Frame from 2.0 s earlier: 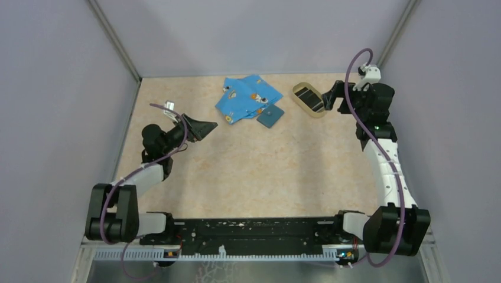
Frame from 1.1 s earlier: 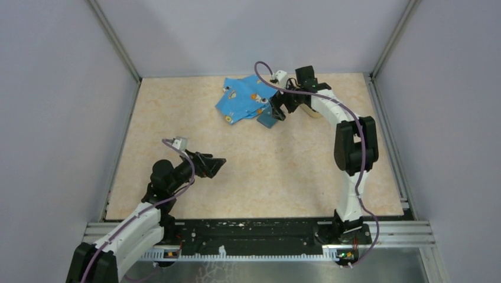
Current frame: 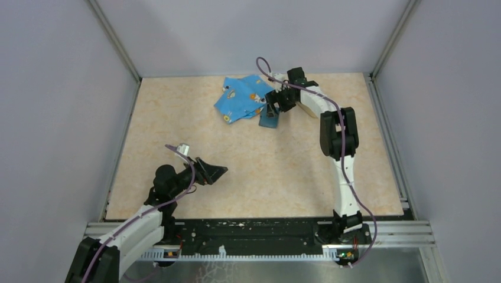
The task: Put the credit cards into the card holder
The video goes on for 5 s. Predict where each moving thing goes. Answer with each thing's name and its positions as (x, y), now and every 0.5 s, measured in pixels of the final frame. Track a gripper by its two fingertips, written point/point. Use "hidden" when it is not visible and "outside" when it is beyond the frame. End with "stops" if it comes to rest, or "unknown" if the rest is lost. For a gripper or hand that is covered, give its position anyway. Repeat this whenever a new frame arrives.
teal card holder wallet: (269, 117) (267, 124) (257, 157) (259, 182) (261, 187) stops
robot's left gripper: (218, 167)/(227, 168) (219, 168)/(228, 170) (221, 171)/(228, 173) (222, 172)/(228, 173) (223, 170)/(230, 172) (228, 171)/(235, 171) (233, 164)/(240, 167) (235, 163)/(244, 164) (246, 165)/(252, 168) (252, 173)/(257, 175) (255, 175)/(255, 175)
robot's right gripper: (266, 117)/(278, 111) (266, 118)/(277, 111) (257, 151)/(260, 143) (263, 181)/(263, 171) (264, 175)/(260, 158) (270, 188)/(264, 171) (269, 185)/(264, 168) (269, 185)/(264, 168) (269, 185)/(264, 168) (269, 186)/(263, 169) (271, 191)/(264, 174)

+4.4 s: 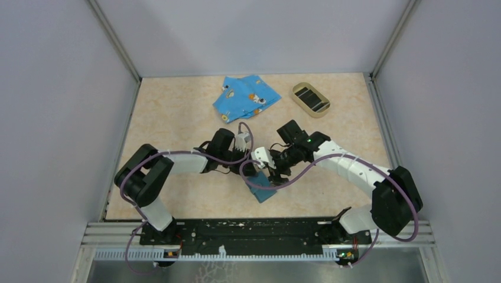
robot's left gripper: (252, 173)/(257, 175) (256, 175)/(256, 175) (253, 180)/(253, 180) (255, 182)/(255, 182) (256, 183)/(256, 183) (256, 183)/(256, 183) (256, 182)/(256, 182) (255, 178)/(255, 178) (259, 177)/(259, 177) stops
robot's right gripper: (269, 186)/(264, 169) (270, 189)/(264, 172) (276, 197)/(267, 185) (265, 198)/(258, 192) (264, 197)/(259, 192) (261, 194)/(260, 194) (260, 194)/(260, 194) (256, 188)/(256, 187) (250, 210)/(244, 202) (254, 195)/(248, 184) (268, 190)/(262, 167)

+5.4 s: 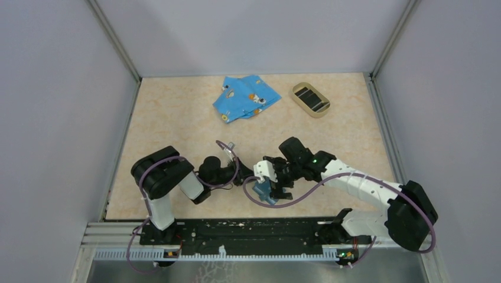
teal card holder wallet: (268, 190) (268, 186) (269, 183) (269, 179) (272, 173) (276, 165) (281, 166) stops
robot's left gripper: (262, 176)/(262, 176) (260, 173)/(260, 173) (258, 166)/(258, 166) (259, 164)/(259, 164) (261, 168)/(265, 159) (236, 152)/(246, 151) (240, 169)/(250, 169) (254, 179)/(261, 175) (261, 176)/(266, 172) (263, 175)/(269, 172) (261, 177)/(271, 177)
robot's right gripper: (273, 197)/(268, 173) (271, 192)/(269, 168) (269, 188)/(269, 165) (270, 174)/(271, 169) (276, 166)/(277, 165) (288, 157)/(288, 157) (295, 159)/(296, 159) stops

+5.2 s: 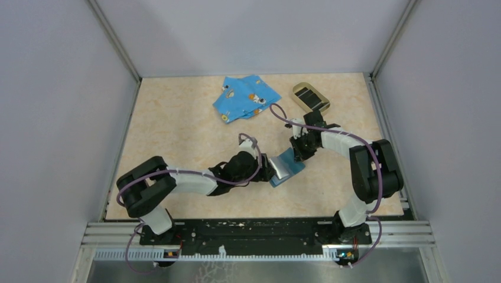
robot's left gripper: (261, 170)/(275, 171) (263, 173)/(274, 174) (254, 178)/(263, 179) (262, 179)/(262, 179) (271, 168)/(271, 168) (270, 172)/(270, 172) (268, 171)/(268, 171) (269, 169)/(269, 169) (266, 171)/(266, 171) stops
robot's right gripper: (295, 161)/(296, 160) (295, 161)/(295, 160) (295, 161)/(295, 160) (294, 161)/(295, 160) (286, 153)/(296, 138) (287, 168)/(292, 163) (280, 173)/(288, 161) (281, 172)/(289, 162) (281, 171)/(289, 162) (279, 174)/(286, 163) (278, 175)/(286, 162)

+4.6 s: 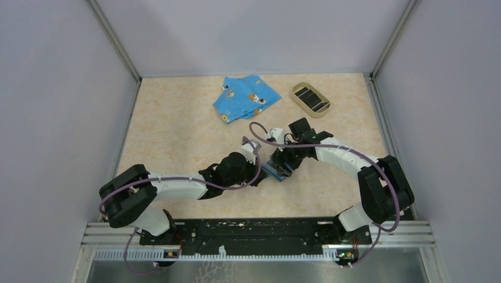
teal card holder wallet: (281, 165) (279, 166) (276, 164) (273, 162) (272, 164) (273, 171) (274, 179) (274, 181) (272, 176) (275, 173) (279, 171)
robot's left gripper: (267, 173)/(267, 173) (267, 174)/(267, 174) (267, 174)/(267, 174) (268, 176)/(268, 176) (269, 183)/(269, 183) (271, 189)/(271, 189) (270, 199)/(270, 199) (259, 197)/(259, 197) (254, 182)/(254, 182) (255, 176)/(255, 176) (256, 174)/(256, 174)
robot's right gripper: (279, 174)/(286, 162) (278, 176)/(285, 162) (279, 173)/(286, 161) (282, 163)/(289, 155) (281, 165)/(289, 155) (281, 164)/(289, 154) (281, 166)/(289, 157) (277, 177)/(284, 166) (276, 176)/(282, 166) (277, 168)/(285, 157) (282, 168)/(283, 167)

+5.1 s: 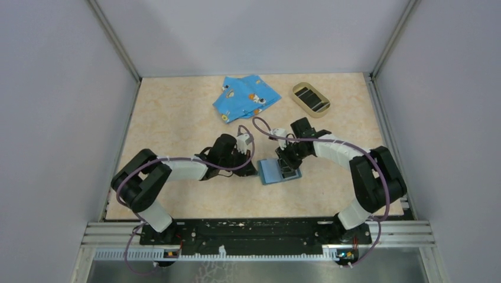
beige oval tray with dark cards: (311, 99) (311, 99) (311, 99) (311, 99) (311, 99) (311, 99) (311, 99) (310, 100) (308, 108) (308, 117) (308, 125)
robot's left gripper: (256, 172)/(256, 172) (250, 161)/(258, 165) (236, 145)/(249, 153) (239, 131)/(252, 144) (232, 123)/(248, 138) (221, 121)/(240, 135) stops
robot's right gripper: (281, 172)/(281, 171) (280, 164)/(283, 158) (292, 145)/(305, 123) (294, 116)/(309, 108) (316, 92)/(327, 96) (290, 106)/(301, 100) (295, 100)/(306, 93) (298, 105)/(302, 102) (300, 119)/(301, 119) (303, 140)/(304, 139) (301, 135)/(305, 128)

